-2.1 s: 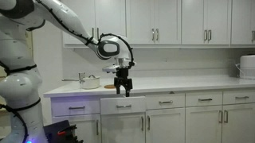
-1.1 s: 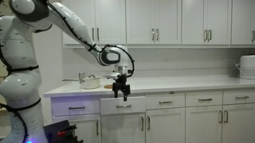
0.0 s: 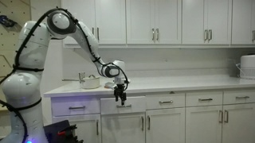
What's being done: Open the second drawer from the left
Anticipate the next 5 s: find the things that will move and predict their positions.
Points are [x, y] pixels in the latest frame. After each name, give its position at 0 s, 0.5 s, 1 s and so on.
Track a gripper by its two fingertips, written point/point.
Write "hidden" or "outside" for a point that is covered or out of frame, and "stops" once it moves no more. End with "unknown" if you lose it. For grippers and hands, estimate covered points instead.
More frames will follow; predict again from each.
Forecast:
gripper: [123, 105]/[117, 101] [123, 107]/[119, 102] [125, 107]/[121, 102] [125, 108]/[121, 103] [126, 108]/[123, 103] [126, 109]/[122, 103] [126, 110]/[122, 104] [126, 111]/[123, 105] stops

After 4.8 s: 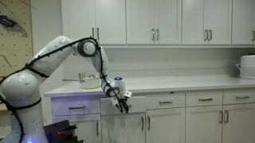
white drawer with metal handle: [123, 105] [123, 105] [123, 105] [123, 105] [123, 105] [123, 106] [123, 108] [124, 110] [124, 111] stops
gripper: [127, 113]/[124, 107] [127, 113]/[124, 107] [126, 112]/[124, 107] [126, 112]/[124, 107] [126, 112]/[124, 107] [126, 113]/[124, 108] [126, 117]/[125, 111] [127, 120]/[125, 114] [127, 122]/[126, 115] [127, 124]/[126, 117] [128, 126]/[126, 118]

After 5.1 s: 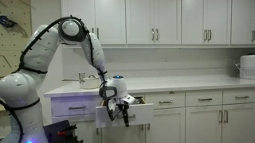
white drawer with metal handle: [124, 112] [125, 114] [125, 115] [125, 118] stops
gripper: [128, 126]/[126, 118] [128, 128]/[126, 120] [128, 131]/[127, 122] [129, 138]/[127, 127] [129, 138]/[127, 127] [129, 138]/[127, 127] [129, 138]/[127, 127] [129, 138]/[127, 127] [136, 124]/[132, 114] [137, 102]/[131, 94] [134, 101]/[129, 93]

